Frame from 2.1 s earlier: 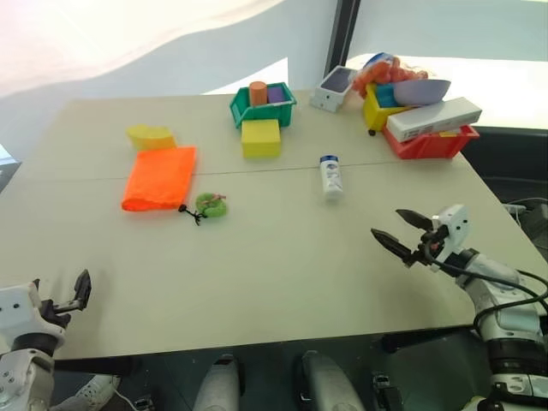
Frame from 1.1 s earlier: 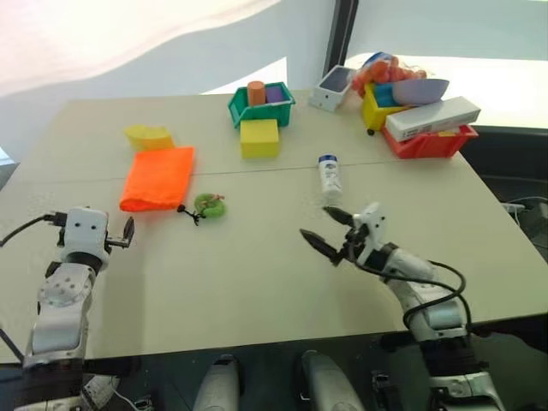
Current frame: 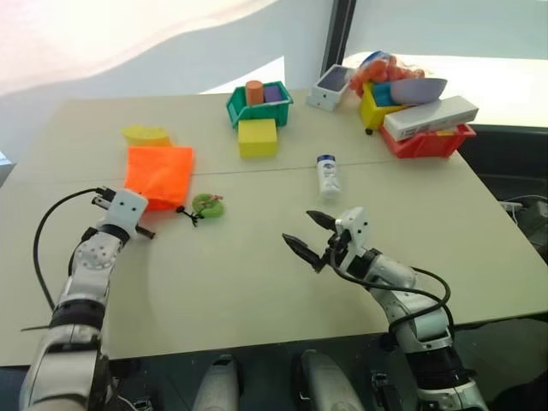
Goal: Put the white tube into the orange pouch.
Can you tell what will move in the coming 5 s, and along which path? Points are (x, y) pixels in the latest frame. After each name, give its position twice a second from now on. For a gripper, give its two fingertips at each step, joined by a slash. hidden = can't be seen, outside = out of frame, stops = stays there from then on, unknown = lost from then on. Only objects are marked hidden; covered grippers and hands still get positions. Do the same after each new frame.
orange drawstring pouch: (158, 177) (160, 178) (162, 178) (160, 179) (159, 180) (160, 189) (178, 207) (184, 220) (183, 223) (181, 222) (177, 221)
white tube with blue cap: (330, 177) (330, 177) (330, 177) (330, 177) (330, 177) (330, 177) (330, 177) (330, 177) (329, 177) (313, 190) (286, 210)
left gripper: (144, 204)/(137, 202) (146, 203)/(132, 202) (141, 199)/(116, 198) (137, 198)/(130, 197) (136, 202)/(131, 200) (162, 206)/(152, 203) (194, 206)/(182, 203) (185, 230)/(175, 227) (177, 238)/(169, 234) (176, 234)/(168, 231) (170, 231)/(161, 227)
right gripper: (283, 234)/(306, 212) (285, 231)/(309, 210) (286, 229)/(311, 209) (288, 231)/(312, 211) (287, 229)/(312, 210) (287, 230)/(311, 210) (287, 229)/(311, 208) (304, 203)/(330, 193) (317, 187)/(340, 184) (306, 200)/(326, 194) (287, 223)/(304, 211)

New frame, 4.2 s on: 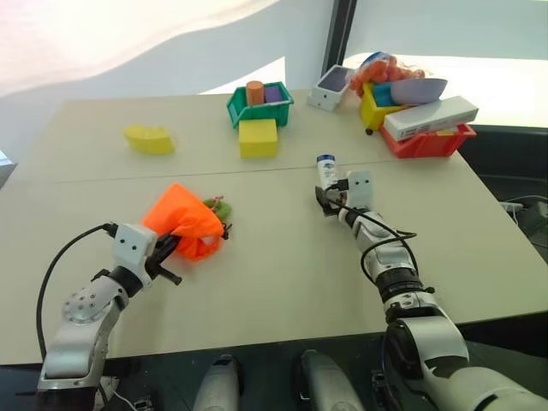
orange drawstring pouch: (183, 223) (180, 222) (176, 221) (173, 220) (171, 219) (175, 221) (181, 222) (176, 227) (166, 235) (158, 238) (153, 241)
white tube with blue cap: (329, 177) (302, 198) (275, 218) (245, 238) (214, 251) (208, 235) hidden hidden (170, 239) (157, 244) (152, 247)
green plush charm: (216, 210) (215, 210) (214, 210) (213, 210) (213, 210) (211, 211) (210, 211) (209, 211) (206, 214) (201, 229) (198, 235)
left gripper: (180, 236)/(172, 233) (174, 233)/(165, 229) (168, 230)/(159, 226) (164, 226)/(155, 222) (169, 224)/(159, 219) (188, 228)/(179, 225) (211, 237)/(200, 234) (178, 240)/(170, 237) (144, 250)/(135, 247) (133, 248)/(118, 237) (122, 246)/(103, 233)
right gripper: (318, 187)/(339, 183) (299, 210)/(317, 200) (280, 233)/(295, 217) (256, 254)/(269, 234) (227, 266)/(238, 243) (217, 248)/(230, 230) (189, 237)/(197, 223) (205, 243)/(220, 218) (220, 242)/(239, 213) (195, 251)/(214, 216) (190, 245)/(201, 228)

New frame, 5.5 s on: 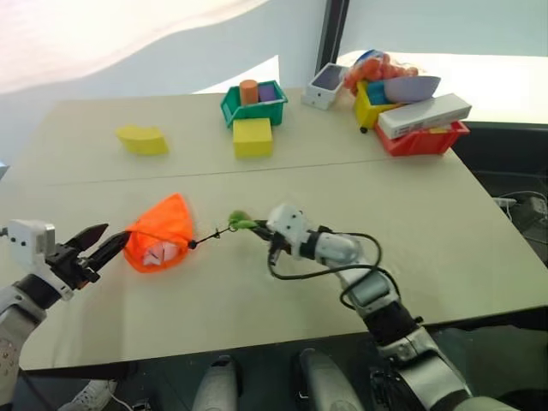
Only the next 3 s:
orange drawstring pouch: (160, 235) (164, 237) (169, 240) (172, 241) (170, 243) (165, 241) (163, 235)
green plush charm: (242, 221) (253, 219) (253, 217) (249, 217) (253, 217) (268, 213) (275, 219)
left gripper: (131, 232)/(109, 224) (179, 227)/(159, 204) (214, 247)/(203, 217) (225, 262)/(221, 235) (222, 261)/(219, 244) (209, 261)/(206, 252) (200, 262)/(191, 242)
right gripper: (245, 226)/(249, 221) (257, 226)/(260, 220) (258, 226)/(262, 218) (255, 226)/(259, 218) (259, 224)/(263, 217) (275, 217)/(279, 210) (289, 217)/(300, 201)

